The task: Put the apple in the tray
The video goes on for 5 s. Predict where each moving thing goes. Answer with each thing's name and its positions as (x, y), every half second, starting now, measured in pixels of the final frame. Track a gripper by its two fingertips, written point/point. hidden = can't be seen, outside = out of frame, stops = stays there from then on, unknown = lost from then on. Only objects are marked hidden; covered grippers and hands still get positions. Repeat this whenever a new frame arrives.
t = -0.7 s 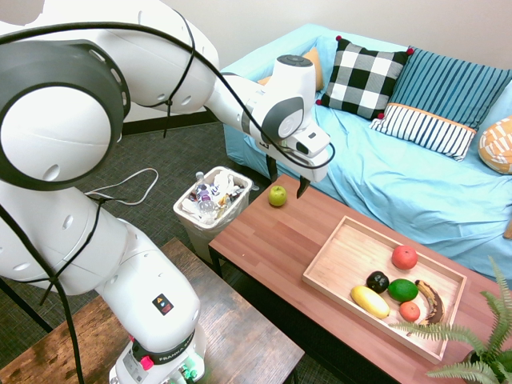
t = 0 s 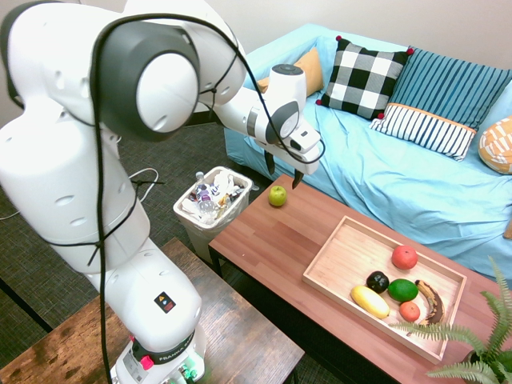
green apple: (277, 196) (277, 196) (277, 196) (277, 196) (285, 193) (319, 195) (353, 210) (366, 228) (360, 238) stops
gripper: (294, 184)/(274, 171) (284, 187)/(267, 175) (283, 195)/(268, 184) (286, 202)/(271, 191) (284, 201)/(272, 193) (323, 194)/(311, 184) (361, 219)/(348, 206) (370, 238)/(357, 223) (362, 248)/(351, 234) (363, 250)/(352, 235) (374, 252)/(360, 233)

